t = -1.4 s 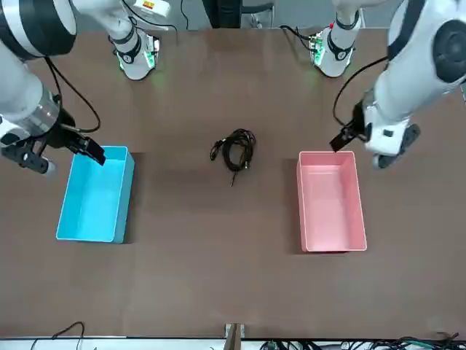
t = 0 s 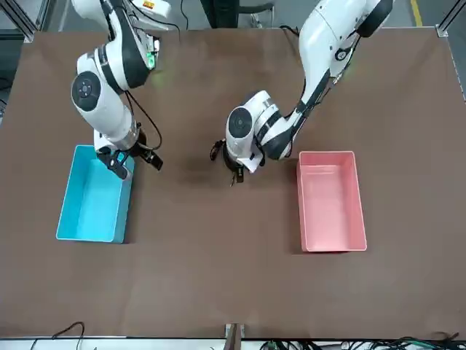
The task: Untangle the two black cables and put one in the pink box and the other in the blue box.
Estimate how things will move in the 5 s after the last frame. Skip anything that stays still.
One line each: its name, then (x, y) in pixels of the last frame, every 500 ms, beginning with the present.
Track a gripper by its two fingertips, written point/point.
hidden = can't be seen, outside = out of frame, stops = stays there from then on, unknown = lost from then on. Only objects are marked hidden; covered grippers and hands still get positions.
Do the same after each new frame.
thick coiled black cable: (238, 152) (238, 152) (237, 152) (237, 153) (236, 156) (234, 158) (218, 145) (212, 137) (212, 140) (211, 144) (211, 144)
thin black cable: (230, 144) (230, 144) (230, 144) (229, 147) (227, 150) (225, 153) (208, 138) (201, 130) stops
left gripper: (159, 170)/(162, 163) (160, 170)/(164, 164) (161, 171)/(165, 164) (162, 171)/(165, 164) (162, 171)/(165, 164) (162, 171)/(165, 165) (172, 167)/(175, 160) (182, 160)/(186, 154) (183, 154)/(188, 149) (183, 148)/(190, 144) (183, 146)/(191, 142)
right gripper: (242, 182)/(237, 182) (241, 180)/(236, 181) (240, 179)/(235, 180) (240, 180)/(234, 181) (241, 182)/(236, 183) (243, 185)/(237, 186) (226, 170)/(220, 170) (220, 163)/(213, 163) (222, 166)/(215, 166) (224, 170)/(217, 170) (224, 171)/(218, 171)

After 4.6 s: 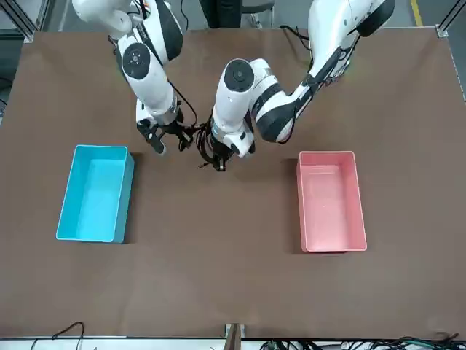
thick coiled black cable: (211, 144) (210, 144) (226, 153) (256, 168) (292, 174) (329, 179) (326, 204) (328, 214) stops
thin black cable: (199, 133) (199, 132) (184, 127) (145, 124) (119, 136) (93, 149) (89, 162) (92, 174) (102, 190) (103, 196) (103, 196)
left gripper: (183, 147)/(191, 143) (183, 145)/(191, 141) (158, 145)/(167, 141) (112, 149)/(120, 144) (88, 166)/(95, 160) (63, 182)/(70, 176) (63, 195)/(69, 190) (70, 206)/(76, 201) (82, 205)/(84, 194) (87, 205)/(89, 195) (74, 185)/(76, 177)
right gripper: (224, 171)/(218, 171) (224, 171)/(218, 171) (240, 181)/(233, 182) (269, 203)/(262, 203) (305, 211)/(298, 211) (341, 220)/(334, 219) (342, 224)/(335, 223) (350, 216)/(344, 214) (354, 198)/(347, 192) (353, 171)/(348, 163) (367, 157)/(363, 149)

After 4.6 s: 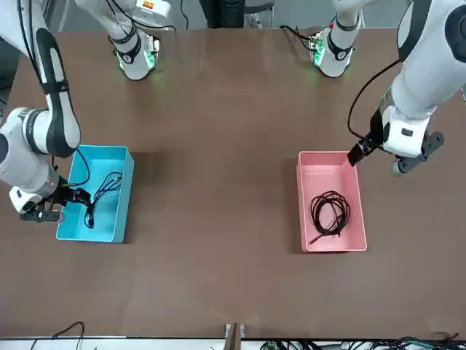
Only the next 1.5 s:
left gripper: (88, 206)/(90, 195) (70, 180)/(72, 172) (53, 156)/(56, 149) (46, 139)/(48, 132)
right gripper: (352, 166)/(348, 157) (370, 155)/(367, 147) (382, 146)/(380, 138) (374, 144)/(372, 135)

